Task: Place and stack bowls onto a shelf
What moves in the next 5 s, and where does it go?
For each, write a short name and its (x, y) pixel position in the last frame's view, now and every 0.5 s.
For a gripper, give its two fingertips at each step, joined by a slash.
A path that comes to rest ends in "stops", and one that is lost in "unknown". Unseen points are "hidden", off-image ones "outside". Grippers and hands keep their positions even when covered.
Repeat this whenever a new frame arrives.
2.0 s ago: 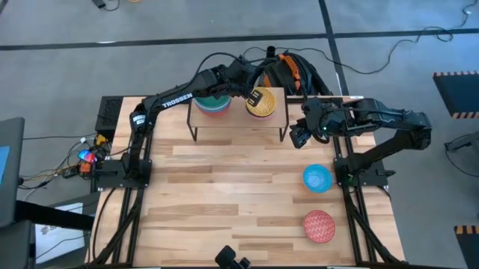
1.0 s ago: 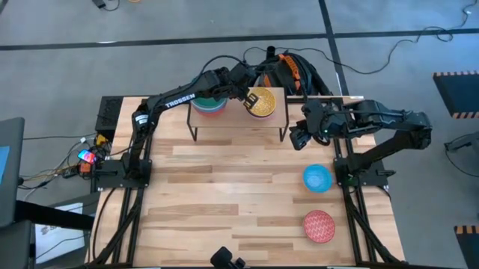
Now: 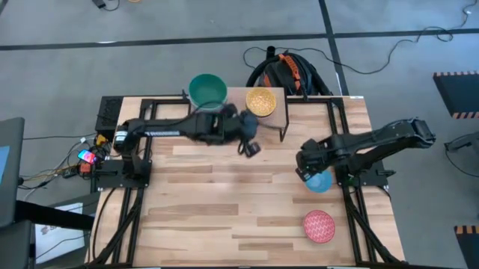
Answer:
blue patterned bowl: (317, 178) (317, 178) (307, 179) (290, 180) (270, 181) (258, 179) (256, 176) (254, 182) (244, 194) stops
robot's left gripper: (252, 124)/(254, 127) (239, 155)/(241, 158) (228, 169)/(230, 172) (218, 166)/(222, 171) (240, 168)/(244, 172) (245, 169)/(248, 174) (240, 166)/(243, 170) (238, 171)/(241, 175) (228, 181)/(231, 186) stops
robot's right gripper: (308, 167)/(315, 162) (320, 170)/(327, 165) (316, 171)/(322, 167) (298, 177)/(299, 177) (279, 176)/(280, 176) (267, 173)/(268, 172) (265, 170)/(266, 169) (266, 175)/(267, 175) (256, 190)/(257, 189) (252, 191)/(255, 189) (250, 192)/(255, 183)

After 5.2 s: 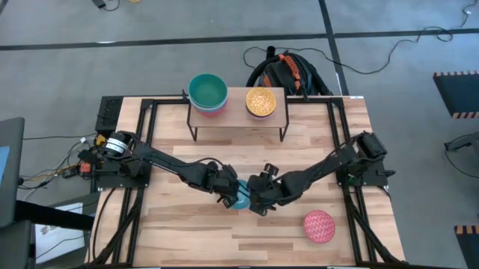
blue patterned bowl: (240, 194) (248, 173) (257, 152) (265, 132) (263, 110) (262, 97) stops
robot's left gripper: (228, 182)/(231, 187) (230, 179)/(232, 183) (241, 176)/(241, 176) (257, 120)/(257, 120) (254, 82)/(254, 82) (253, 86)/(253, 87) (253, 86)/(256, 90) (243, 72)/(248, 77) (233, 95)/(237, 99) (236, 96)/(241, 100) (240, 96)/(244, 100)
robot's right gripper: (250, 191)/(254, 182) (253, 186)/(258, 176) (265, 174)/(271, 165) (282, 155)/(289, 148) (283, 149)/(290, 143) (285, 148)/(292, 142) (285, 147)/(292, 142) (272, 106)/(280, 100) (270, 92)/(274, 86) (268, 94)/(271, 89) (264, 92)/(267, 86)

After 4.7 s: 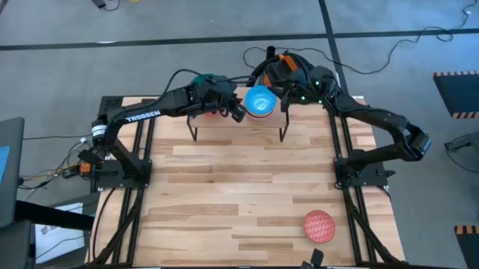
red patterned bowl: (319, 226) (319, 226) (319, 226) (319, 226) (319, 226) (319, 226) (319, 226) (319, 226) (318, 226) (317, 225) (297, 218)
robot's left gripper: (237, 95)/(242, 99) (239, 97)/(243, 100) (239, 100)/(243, 104) (233, 114)/(237, 118) (232, 154)/(234, 159) (223, 174)/(225, 180) (211, 182)/(214, 189) (216, 198)/(217, 204) (223, 193)/(225, 202) (226, 186)/(229, 194) (227, 190)/(229, 198)
robot's right gripper: (268, 88)/(271, 83) (263, 93)/(266, 87) (274, 94)/(277, 89) (290, 133)/(292, 128) (307, 184)/(310, 179) (318, 209)/(322, 202) (325, 220)/(329, 210) (325, 222)/(330, 213) (328, 221)/(333, 211) (322, 216)/(327, 210) (308, 210)/(309, 210)

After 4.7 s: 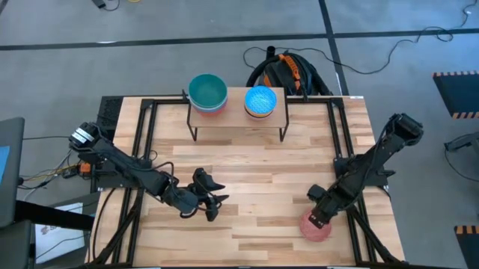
red patterned bowl: (316, 225) (284, 213) (252, 200) (245, 198) (244, 198) (243, 198) stops
robot's left gripper: (226, 187)/(229, 195) (227, 185)/(230, 194) (224, 181)/(227, 188) (216, 177)/(221, 183) (219, 176)/(224, 182) (218, 184)/(222, 190) (221, 181)/(226, 187) (225, 188)/(230, 193) (225, 183)/(230, 188) (230, 181)/(235, 185) (231, 189)/(235, 192)
robot's right gripper: (320, 215)/(322, 213) (294, 201)/(295, 201) (260, 190)/(261, 190) (251, 190)/(253, 189) (252, 190)/(254, 189) (252, 191)/(254, 189) (250, 192)/(255, 188) (261, 187)/(268, 179) (279, 181)/(287, 176) (279, 177)/(287, 172) (279, 176)/(287, 171)

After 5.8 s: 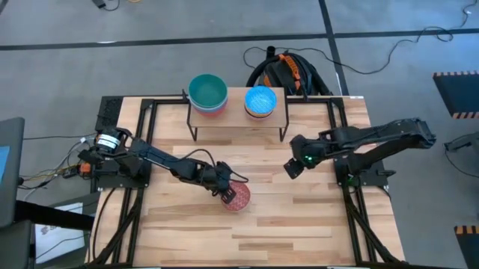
red patterned bowl: (236, 196) (245, 176) (253, 86) (260, 91) stops
robot's left gripper: (231, 187)/(231, 188) (241, 165)/(241, 165) (244, 78)/(244, 78) (254, 80)/(254, 80) (253, 84)/(254, 84) (252, 76)/(254, 79) (252, 77)/(254, 79) (251, 88)/(251, 88) (232, 138)/(232, 138) (209, 167)/(209, 167) (207, 174)/(207, 174)
robot's right gripper: (286, 170)/(293, 166) (295, 167)/(301, 163) (295, 161)/(300, 157) (296, 155)/(301, 152) (296, 155)/(302, 151) (296, 155)/(302, 151) (296, 153)/(302, 150) (280, 142)/(284, 137) (264, 146)/(265, 141) (251, 167)/(251, 166) (263, 156)/(263, 155)

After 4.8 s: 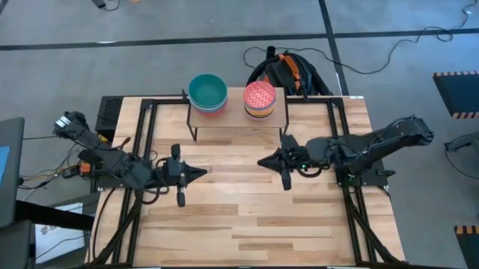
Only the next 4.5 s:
robot's left gripper: (208, 171)/(208, 171) (213, 169)/(213, 169) (220, 161)/(220, 161) (215, 159)/(215, 159) (194, 152)/(194, 152) (182, 149)/(182, 149) (185, 156)/(185, 156) (188, 157)/(188, 157) (190, 161)/(190, 161) (190, 160)/(190, 160)
robot's right gripper: (257, 163)/(257, 163) (269, 153)/(269, 153) (283, 153)/(283, 152) (294, 154)/(294, 154) (305, 153)/(305, 153) (307, 156)/(307, 156) (301, 160)/(301, 160) (300, 163)/(300, 162) stops

